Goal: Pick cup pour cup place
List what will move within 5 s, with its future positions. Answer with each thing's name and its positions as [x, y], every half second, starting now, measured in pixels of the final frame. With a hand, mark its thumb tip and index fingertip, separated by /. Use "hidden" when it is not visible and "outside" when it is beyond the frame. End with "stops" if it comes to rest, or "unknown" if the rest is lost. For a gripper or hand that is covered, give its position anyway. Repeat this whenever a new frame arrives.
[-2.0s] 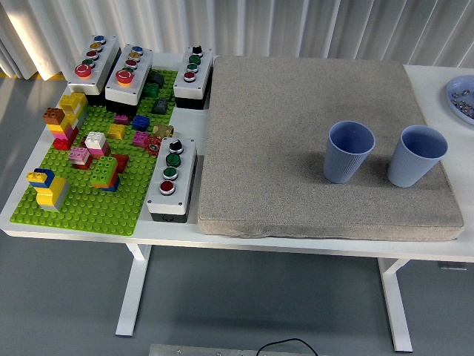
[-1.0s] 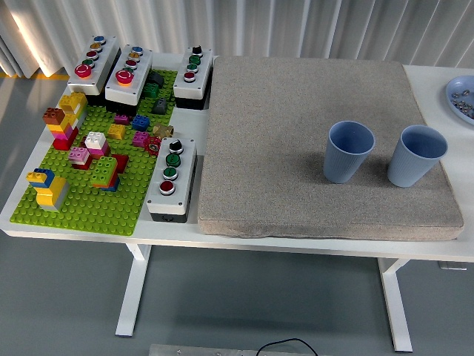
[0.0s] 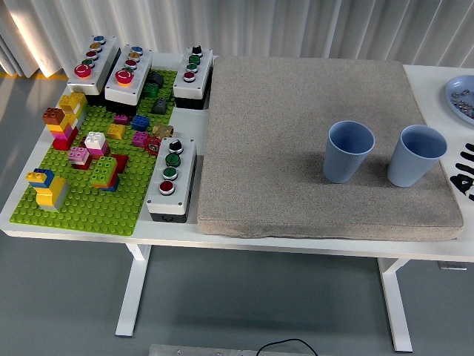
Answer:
black and white robot hand: [451, 179]/[467, 145] [435, 181]/[452, 147] [426, 176]/[444, 142] [417, 171]/[436, 138] [417, 170]/[435, 137] [416, 168]/[434, 137] [413, 168]/[429, 138] [409, 166]/[425, 138] [405, 165]/[422, 138] stops

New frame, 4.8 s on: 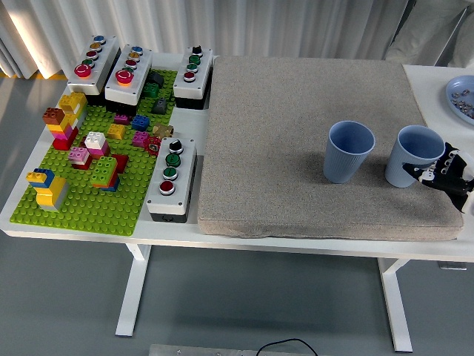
blue plastic cup: [413, 156] [413, 154] [416, 149] [416, 138] [412, 134] [410, 125] [407, 116] [400, 112] [395, 110] [392, 109] [388, 108]
black and white robot hand: [404, 165]/[421, 138] [404, 165]/[421, 137] [405, 160]/[423, 132] [403, 152]/[423, 120] [399, 150]/[419, 114] [396, 142]/[415, 103] [394, 137]/[411, 94] [389, 135]/[403, 88] [385, 135]/[395, 84] [384, 135]/[390, 83] [381, 133]/[384, 81]

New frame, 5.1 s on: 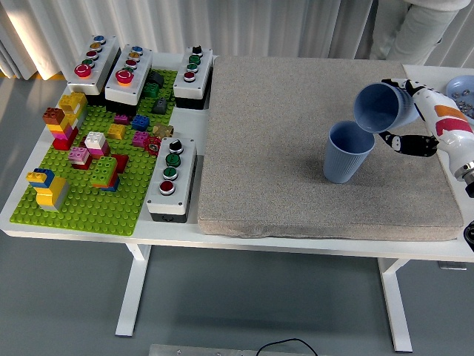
black and white robot hand: [380, 133]/[382, 81] [379, 133]/[381, 80] [381, 131]/[383, 77] [385, 131]/[386, 79] [388, 132]/[387, 81] [389, 133]/[388, 82] [388, 133]/[386, 83] [390, 134]/[387, 84] [392, 133]/[388, 83] stops

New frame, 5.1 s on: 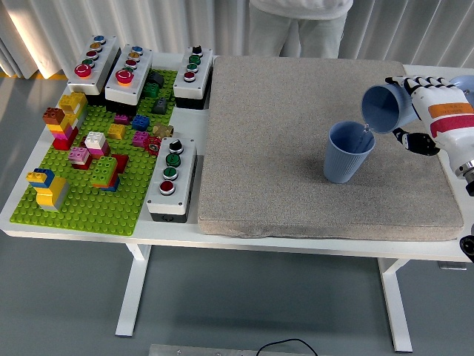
blue plastic cup: [394, 108] [393, 106] [393, 105] [392, 103] [397, 99] [411, 105] [416, 125] [404, 144] [407, 148] [402, 152] [398, 153]
black and white robot hand: [394, 131]/[386, 80] [393, 130]/[385, 79] [393, 128]/[385, 77] [390, 126]/[386, 75] [390, 123]/[394, 73] [400, 123]/[414, 83] [405, 133]/[425, 106] [392, 153]/[412, 128] [394, 157]/[415, 133] [390, 163]/[409, 136] [387, 165]/[406, 136]

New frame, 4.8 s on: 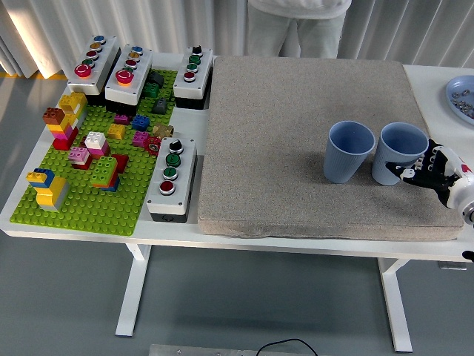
black and white robot hand: [387, 165]/[406, 136] [387, 164]/[406, 136] [389, 162]/[407, 134] [389, 161]/[407, 134] [387, 165]/[409, 138] [385, 169]/[408, 140] [388, 171]/[411, 140] [404, 180]/[427, 144] [423, 183]/[446, 144] [435, 154]/[462, 113] outside

